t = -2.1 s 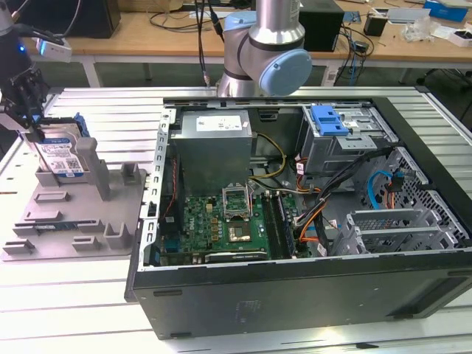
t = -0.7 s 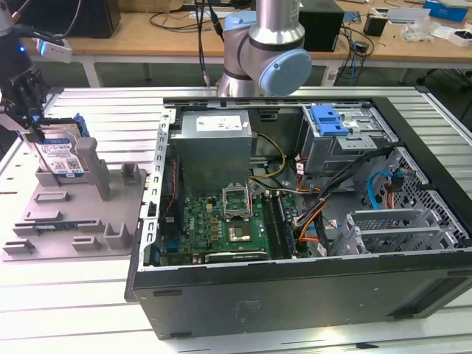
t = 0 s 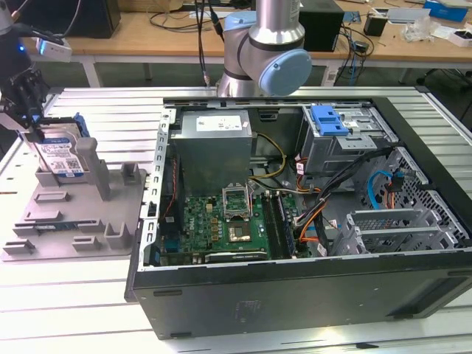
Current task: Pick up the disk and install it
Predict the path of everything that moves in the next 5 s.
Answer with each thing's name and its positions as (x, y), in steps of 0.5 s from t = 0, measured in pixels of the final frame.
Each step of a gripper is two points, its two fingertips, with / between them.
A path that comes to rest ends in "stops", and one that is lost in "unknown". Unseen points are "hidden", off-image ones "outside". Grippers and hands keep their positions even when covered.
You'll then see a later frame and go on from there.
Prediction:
hard disk in blue caddy: (63, 150) (62, 148) (62, 146) (61, 142) (61, 142) (60, 140) (58, 138) (57, 135) (55, 131) (53, 127) (52, 123)
gripper: (43, 130)/(37, 139) (42, 127)/(37, 136) (42, 124)/(36, 133) (42, 122)/(36, 131) (41, 121)/(35, 130) (40, 119)/(34, 128) (39, 117)/(33, 126) (37, 114)/(31, 122) (35, 109)/(29, 118) (33, 105)/(27, 113) (31, 100)/(24, 108)

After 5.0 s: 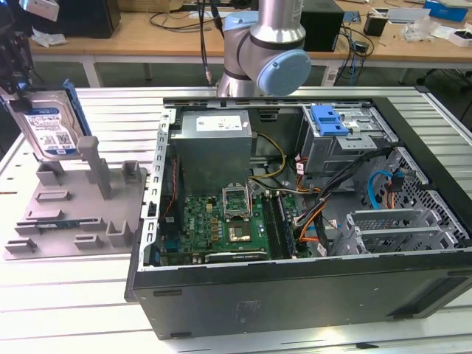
hard disk in blue caddy: (52, 123) (49, 118) (48, 114) (46, 110) (45, 106) (43, 103) (41, 100) (40, 96) (39, 94) (38, 92) (37, 90)
gripper: (31, 100)/(24, 108) (28, 95)/(22, 103) (26, 89)/(19, 97) (24, 85)/(17, 93) (22, 81)/(14, 89) (19, 76)/(12, 84) (17, 70)/(9, 78) (16, 69)/(9, 77) (16, 69)/(8, 77) (16, 69)/(8, 77) (15, 64)/(7, 72)

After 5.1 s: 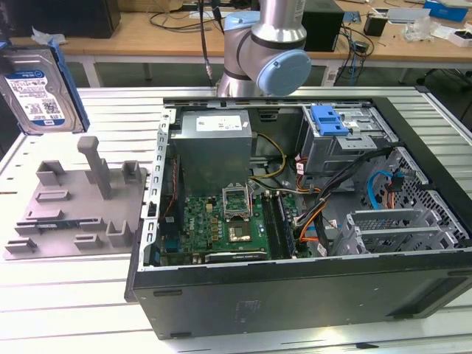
hard disk in blue caddy: (37, 89) (34, 83) (32, 77) (29, 72) (27, 68) (27, 68) (27, 69) (29, 69) (32, 69) (37, 70) (43, 70)
gripper: (14, 63)/(6, 71) (12, 58)/(4, 66) (9, 51)/(0, 59) (4, 44)/outside (1, 40)/outside (2, 40)/outside (2, 40)/outside (4, 40)/outside (8, 41)/outside (14, 41)/(5, 49) (19, 41)/(11, 49)

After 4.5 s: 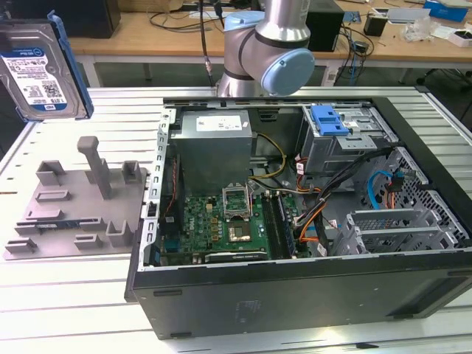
hard disk in blue caddy: (37, 70) (43, 70) (49, 71) (55, 71) (62, 72) (69, 72) (76, 72) (83, 73) (90, 73) (95, 70) (100, 68)
gripper: (14, 41)/(5, 49) (19, 41)/(11, 49) (27, 42)/(18, 50) (33, 43)/(25, 50) (39, 43)/(31, 51) (46, 44)/(38, 52) (54, 44)/(46, 52) (62, 44)/(55, 52) (69, 43)/(62, 52) (74, 39)/(67, 47) (78, 34)/(72, 42)

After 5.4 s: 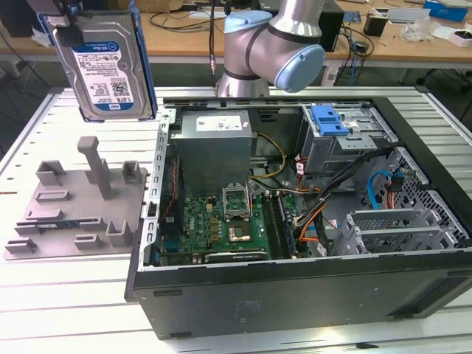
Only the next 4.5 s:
hard disk in blue caddy: (104, 66) (110, 68) (115, 71) (119, 73) (126, 76) (134, 79) (142, 81) (151, 83) (161, 86) (171, 88)
gripper: (84, 36)/(78, 44) (90, 38)/(83, 46) (94, 40)/(88, 49) (99, 42)/(93, 51) (105, 45)/(100, 54) (114, 47)/(109, 57) (122, 49)/(117, 59) (132, 52)/(128, 62) (144, 54)/(141, 64) (155, 56)/(153, 67)

